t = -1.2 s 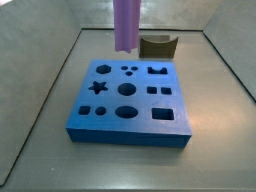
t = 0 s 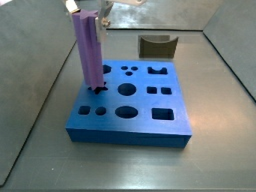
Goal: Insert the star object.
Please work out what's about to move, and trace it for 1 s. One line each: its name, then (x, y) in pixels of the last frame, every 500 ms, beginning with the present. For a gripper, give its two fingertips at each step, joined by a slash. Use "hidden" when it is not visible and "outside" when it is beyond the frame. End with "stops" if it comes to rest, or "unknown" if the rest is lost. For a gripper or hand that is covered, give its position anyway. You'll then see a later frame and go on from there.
purple star peg: (90, 52) (96, 61) (99, 73)
robot gripper: (78, 36)/(100, 41) (84, 45)/(106, 51) (88, 60)/(110, 65)

